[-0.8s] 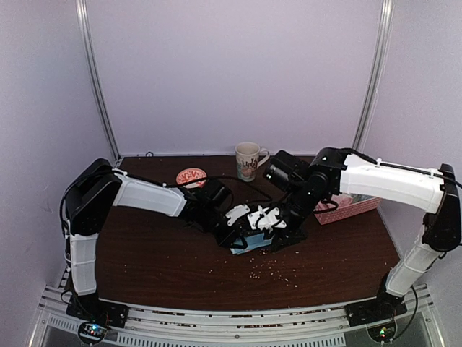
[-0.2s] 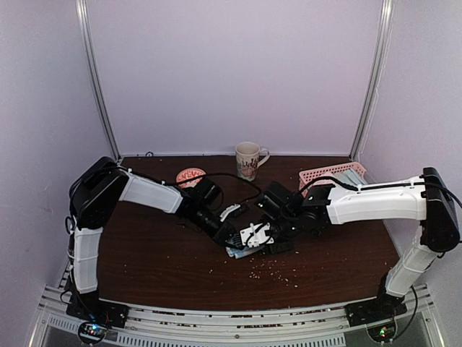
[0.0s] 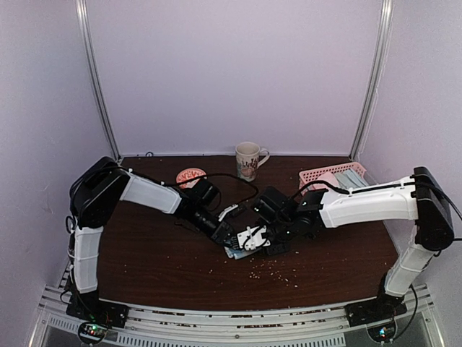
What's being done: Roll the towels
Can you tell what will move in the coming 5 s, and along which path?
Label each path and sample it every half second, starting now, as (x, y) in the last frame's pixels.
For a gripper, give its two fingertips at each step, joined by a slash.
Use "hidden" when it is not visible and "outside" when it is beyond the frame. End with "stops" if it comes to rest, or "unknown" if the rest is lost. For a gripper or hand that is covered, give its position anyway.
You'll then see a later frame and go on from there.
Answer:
light blue patterned towel: (249, 247) (247, 247) (245, 247) (243, 234) (265, 196) (312, 166) (330, 171) (332, 178) (324, 189) (322, 194) (321, 195)
robot's left gripper: (240, 247)/(242, 248) (239, 249)/(241, 249) (235, 247)/(238, 247) (217, 216)/(224, 218) (190, 164)/(202, 170) (172, 159)/(186, 168) (168, 158)/(181, 166) (168, 159)/(181, 167) (168, 159)/(181, 167) (169, 161)/(182, 170) (170, 162)/(183, 171)
robot's right gripper: (261, 251)/(258, 234) (255, 254)/(250, 237) (247, 250)/(244, 238) (246, 245)/(245, 240) (255, 208)/(256, 203) (315, 168)/(317, 168) (328, 177)/(331, 178) (333, 179)/(336, 180) (324, 191)/(328, 192) (320, 198)/(324, 198) (310, 196)/(331, 198)

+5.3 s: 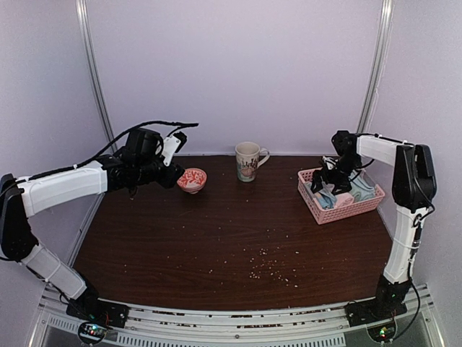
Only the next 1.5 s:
robot's left gripper: (171, 163)/(183, 172) (171, 164)/(184, 173) (164, 160)/(185, 174) (144, 144)/(171, 154)
robot's right gripper: (311, 192)/(332, 194) (316, 177)/(337, 176) (324, 149)/(346, 145) (342, 110)/(367, 111)

